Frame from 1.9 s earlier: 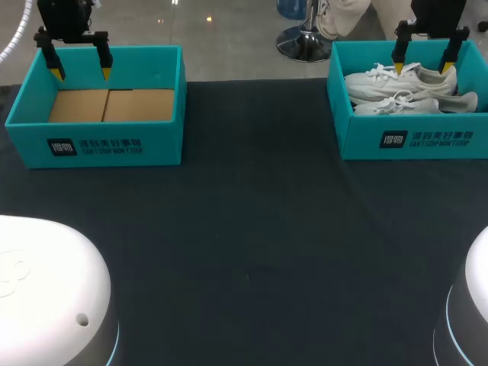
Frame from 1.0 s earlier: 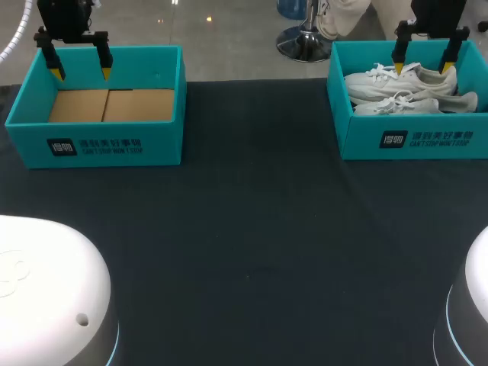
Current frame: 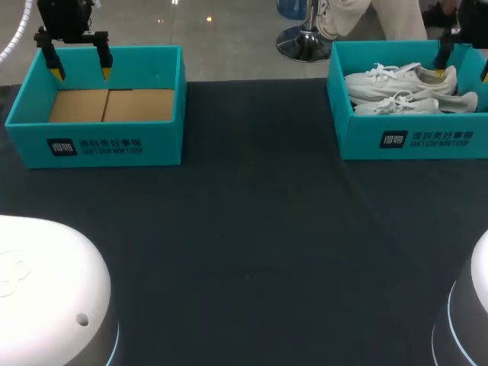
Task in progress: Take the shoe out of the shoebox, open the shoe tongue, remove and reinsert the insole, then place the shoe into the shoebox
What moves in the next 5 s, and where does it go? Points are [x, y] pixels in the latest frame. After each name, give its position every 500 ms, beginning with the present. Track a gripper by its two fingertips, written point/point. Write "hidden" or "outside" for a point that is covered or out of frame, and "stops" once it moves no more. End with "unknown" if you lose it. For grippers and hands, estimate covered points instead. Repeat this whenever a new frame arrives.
white sneaker: [414, 114] [414, 114] [414, 114] [414, 114] [414, 114] [414, 114] [414, 114] [413, 114] [411, 113] [418, 101] [428, 70]
robot's right gripper: [442, 80]/[480, 80] [444, 81]/[483, 81] [453, 83]/outside [457, 88]/outside [454, 95]/outside [451, 102]/[485, 102] [448, 105]/[482, 106] [461, 107]/[473, 107] [466, 106]/[470, 106] [474, 94]/[478, 94] outside

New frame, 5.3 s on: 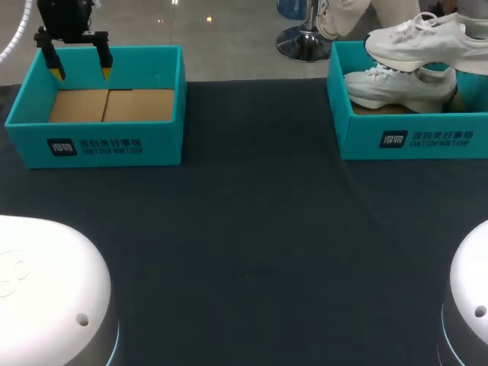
white sneaker: [435, 46] [442, 21] [440, 19] [425, 34] [406, 53] [376, 96] [345, 144] [339, 146] [332, 151] [321, 171] [312, 196]
robot's right gripper: outside outside outside outside outside [455, 88]/[459, 87] [429, 124]/[433, 123] [422, 126]/[426, 125] [415, 124]/[419, 123] [396, 154]/[399, 153] [383, 177]/[386, 176]

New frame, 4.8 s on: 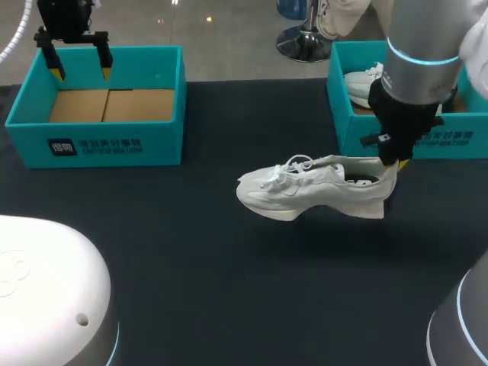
white sneaker: [317, 188] [303, 206] [292, 220] [287, 225] stops
robot's right gripper: [389, 170]/[393, 169] [369, 184]/[372, 183] [353, 200]/[355, 199] [350, 207]/[356, 205] [339, 195]/[368, 180] [366, 202]/[386, 173] [364, 202]/[383, 171] [380, 213]/[379, 177] [394, 217]/[386, 179] [396, 218]/[388, 180] [395, 214]/[388, 177]

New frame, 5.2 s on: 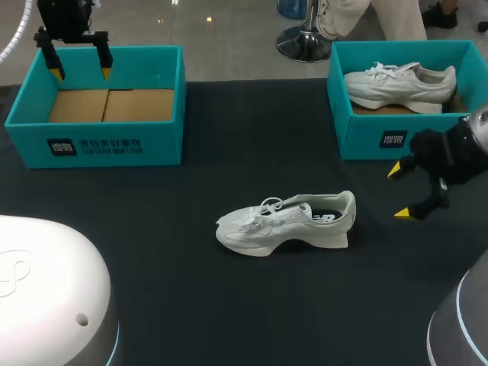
robot's right gripper: [398, 216]/[392, 180] [402, 218]/[397, 185] [396, 224]/[392, 190] [401, 229]/[395, 195] [388, 238]/[383, 203] [368, 240]/[365, 206] [355, 240]/[353, 205] [346, 241]/[343, 207] [337, 243]/[334, 210] [332, 243]/[330, 211] [331, 242]/[330, 213]

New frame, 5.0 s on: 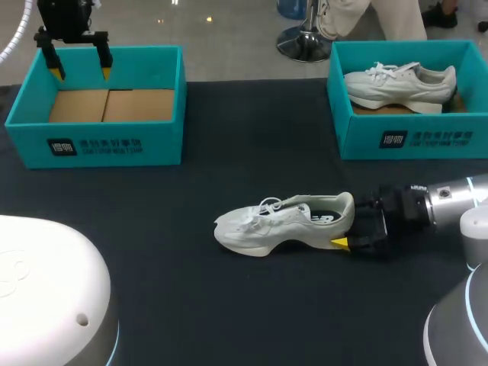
robot's left gripper: [65, 79]/[104, 78] [65, 79]/[104, 78] [78, 86]/[117, 83] [134, 119]/[174, 118] [160, 149]/[202, 151] [161, 149]/[203, 151] [187, 156]/[228, 159] [248, 177]/[289, 183] [278, 193]/[319, 200] [277, 201]/[315, 208] [271, 211]/[307, 217]

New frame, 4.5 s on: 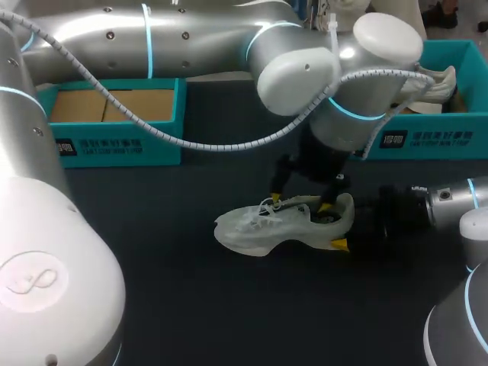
robot's left gripper: [277, 201]/[315, 208] [271, 211]/[307, 217] [266, 212]/[299, 217] [278, 207]/[285, 208] [261, 198]/[263, 198] [248, 201]/[268, 202] [261, 196]/[272, 196] [255, 201]/[257, 201] [233, 211]/[242, 211] [236, 205]/[244, 206] [236, 181]/[274, 187]

